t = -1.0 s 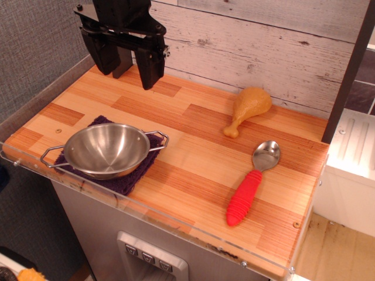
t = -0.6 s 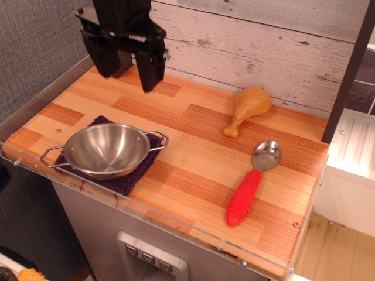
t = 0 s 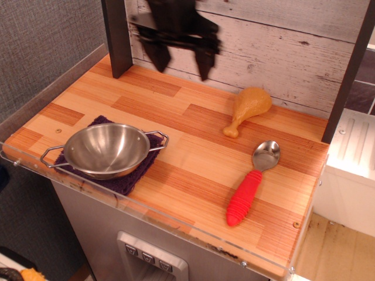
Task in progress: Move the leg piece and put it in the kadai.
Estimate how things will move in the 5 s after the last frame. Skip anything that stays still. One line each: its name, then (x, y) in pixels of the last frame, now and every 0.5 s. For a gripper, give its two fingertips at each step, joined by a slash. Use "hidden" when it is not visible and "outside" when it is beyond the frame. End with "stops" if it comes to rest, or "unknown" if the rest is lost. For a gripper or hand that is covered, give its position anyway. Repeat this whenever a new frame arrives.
orange toy chicken leg: (249, 109) (249, 109) (249, 109) (249, 107) (249, 97) (223, 59) (154, 85) (137, 103) (119, 121) (108, 151) (107, 155)
black robot gripper: (162, 71)/(204, 80) (208, 90)/(247, 101) (216, 111)/(254, 123) (214, 124)/(248, 134) (223, 121)/(241, 126) (192, 85)/(212, 89) (117, 113)/(141, 119) (100, 134)/(124, 138) (84, 155)/(107, 157) (71, 161)/(99, 164) (63, 155)/(109, 160)

